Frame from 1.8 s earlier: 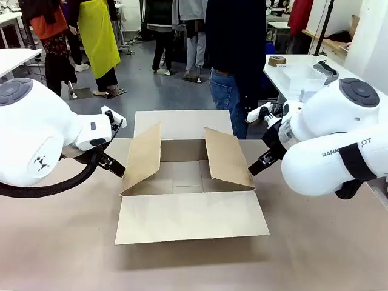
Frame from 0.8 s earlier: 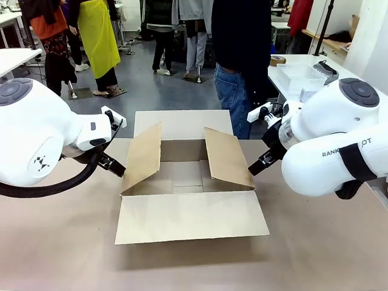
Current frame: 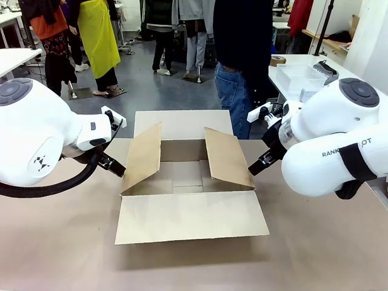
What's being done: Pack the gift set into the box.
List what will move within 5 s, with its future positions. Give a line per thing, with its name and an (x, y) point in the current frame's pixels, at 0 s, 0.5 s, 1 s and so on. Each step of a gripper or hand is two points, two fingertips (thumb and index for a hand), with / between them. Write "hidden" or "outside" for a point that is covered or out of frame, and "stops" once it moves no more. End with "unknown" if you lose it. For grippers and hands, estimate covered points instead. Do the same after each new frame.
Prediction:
hand on the left: outside (255, 115)/(262, 118) (255, 115)/(261, 118) (254, 116)/(261, 118) (251, 117)/(258, 119) (247, 117)/(253, 120) (253, 116)/(259, 119) stops
hand on the right: outside outside outside outside (296, 60)/(304, 59) (323, 67)/(332, 65) (322, 56)/(331, 53) (308, 59)/(317, 57) (300, 67)/(308, 65) (298, 70)/(306, 69) (301, 62)/(309, 62)
robot's left gripper: (121, 175)/(100, 162) (109, 159)/(85, 147) (79, 115)/(55, 121) outside outside outside (97, 119)/(85, 144) (120, 124)/(103, 147) (141, 123)/(118, 142) (168, 132)/(137, 142) (171, 145)/(138, 146)
robot's right gripper: (271, 156)/(252, 171) (284, 143)/(262, 155) (328, 131)/(309, 118) outside outside outside (294, 134)/(270, 123) (279, 138)/(254, 131) (257, 144)/(232, 142) stops

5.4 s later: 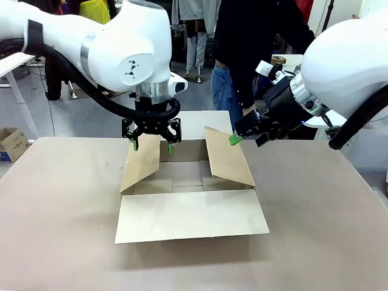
hand on the left: (245, 119)/(251, 123) (244, 119)/(250, 123) (253, 117)/(259, 120) (258, 115)/(264, 118) (252, 118)/(258, 121) (239, 122)/(245, 126) outside outside outside outside outside
hand on the right: outside outside outside (293, 66)/(300, 68) (300, 60)/(307, 59) outside outside outside outside (290, 65)/(298, 64) (297, 67)/(304, 68)
robot's left gripper: (170, 152)/(138, 149) (163, 153)/(132, 148) (150, 140)/(117, 134) (125, 130)/(91, 128) (100, 142)/(65, 148) (103, 154)/(70, 164) (101, 151)/(68, 160) stops
robot's right gripper: (257, 144)/(232, 141) (257, 145)/(232, 141) (257, 145)/(232, 141) (257, 145)/(232, 141) (257, 145)/(232, 141) (257, 145)/(232, 141) (227, 149)/(199, 151) (231, 147)/(201, 154) (229, 146)/(201, 155) (230, 150)/(203, 159) (243, 141)/(216, 152)

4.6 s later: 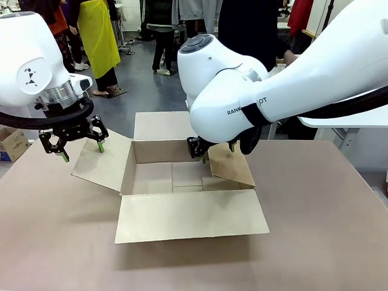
white plastic basket: (301, 76) (301, 76) hidden hidden hidden hidden hidden hidden (281, 73) (266, 77) (250, 81)
small white box: hidden hidden hidden hidden hidden hidden hidden hidden (262, 67) (243, 72) (224, 78)
hand on the left: outside outside outside outside (247, 119)/(253, 123) (258, 110)/(264, 113) outside outside (265, 72)/(263, 79) (240, 70)/(239, 78) (215, 68)/(216, 78)
hand on the right: (290, 65)/(298, 64) (299, 68)/(306, 69) outside outside outside outside outside outside outside outside (266, 62)/(276, 68)
robot's right gripper: (231, 151)/(204, 160) (246, 137)/(219, 149) (280, 127)/(249, 135) (301, 149)/(269, 150) (298, 144)/(266, 146) stops

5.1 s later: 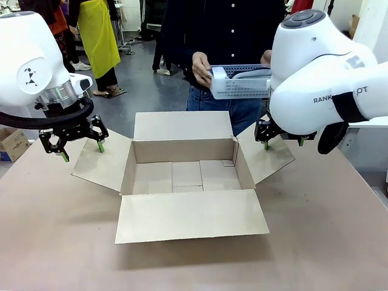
white plastic basket: (247, 81) (218, 109) (188, 138) (189, 172) stops
gray pouch with black zipper: (255, 80) (226, 111) (198, 141) (198, 181) stops
small white box: (220, 79) (188, 104) (155, 129) (156, 170) (156, 170) (156, 170) (156, 170) (156, 170) (156, 170) hidden hidden
hand on the left: (210, 68)/(212, 78) (177, 92)/(174, 100) (144, 116)/(136, 122) (146, 156)/(138, 169) (187, 90)/(191, 98) outside outside outside (133, 145)/(129, 154) (122, 161)/(125, 176) (104, 186)/(118, 212)
hand on the right: (266, 62)/(276, 68) (251, 92)/(260, 98) (236, 121)/(244, 127) (224, 149)/(239, 165) (215, 92)/(209, 93) (235, 133)/(239, 137) (236, 133)/(241, 138) (236, 132)/(241, 137) (229, 136)/(234, 143) (227, 140)/(232, 143) (229, 142)/(234, 140)
robot's left gripper: (101, 151)/(67, 159) (101, 151)/(67, 159) (101, 151)/(67, 159) (101, 151)/(67, 159) (101, 151)/(67, 159) (101, 151)/(68, 160) (35, 114)/(18, 141) (16, 125)/(13, 158) (11, 118)/(6, 150) stops
robot's right gripper: (299, 144)/(267, 146) (299, 144)/(267, 146) (299, 144)/(267, 146) (299, 144)/(267, 146) (299, 144)/(267, 146) (298, 143)/(266, 145) (343, 133)/(319, 116) (349, 143)/(329, 122) (350, 138)/(330, 117) stops

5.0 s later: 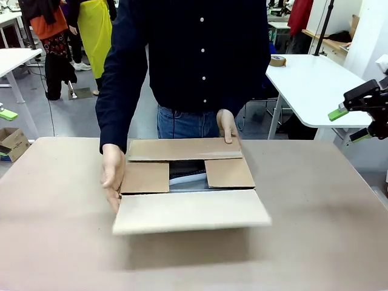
hand on the left: (104, 186)/(118, 212) (146, 172)/(138, 194) (159, 153)/(145, 167) (169, 137)/(151, 144) stops
hand on the right: (229, 142)/(234, 140) (223, 147)/(204, 144) (225, 166)/(225, 171) (223, 170)/(238, 184) (217, 139)/(230, 152) stops
robot's left gripper: (12, 120)/(6, 152) (12, 120)/(6, 152) (12, 120)/(6, 152) (12, 120)/(6, 152) (19, 119)/(14, 149) (94, 129)/(103, 141) (96, 129)/(105, 140) (145, 143)/(153, 136) (145, 144)/(153, 137) (154, 173)/(163, 152) (168, 179)/(172, 158)
robot's right gripper: (350, 139)/(330, 118) (350, 139)/(330, 118) (350, 139)/(330, 118) (350, 139)/(330, 118) (344, 138)/(323, 119) (247, 132)/(230, 130) (226, 131)/(214, 134) (199, 112)/(201, 125) (201, 121)/(209, 138) (205, 145)/(211, 163) (204, 159)/(207, 176)

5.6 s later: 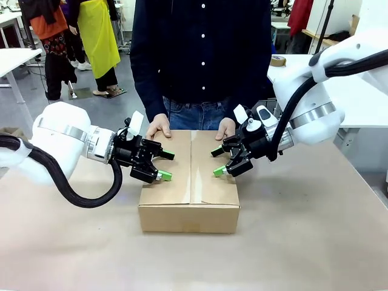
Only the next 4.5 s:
brown tape roll: (277, 61) (277, 61) (277, 61) (277, 61) (277, 61) (266, 48) (246, 55) (223, 67) (208, 82) (206, 95)
hand on the left: (169, 136)/(149, 144) (166, 135)/(149, 142) (202, 129)/(195, 132) outside (226, 121)/(232, 125) (258, 64)/(256, 70) (238, 40)/(235, 47) (205, 24)/(203, 31) (192, 50)/(187, 56) (202, 104)/(193, 109)
hand on the right: (218, 139)/(230, 150) (218, 139)/(230, 149) (214, 129)/(219, 132) (256, 92)/(263, 93) (273, 62)/(281, 59) (267, 49)/(272, 53) (248, 50)/(251, 58) (226, 54)/(228, 66) (210, 65)/(213, 79) (206, 77)/(212, 92)

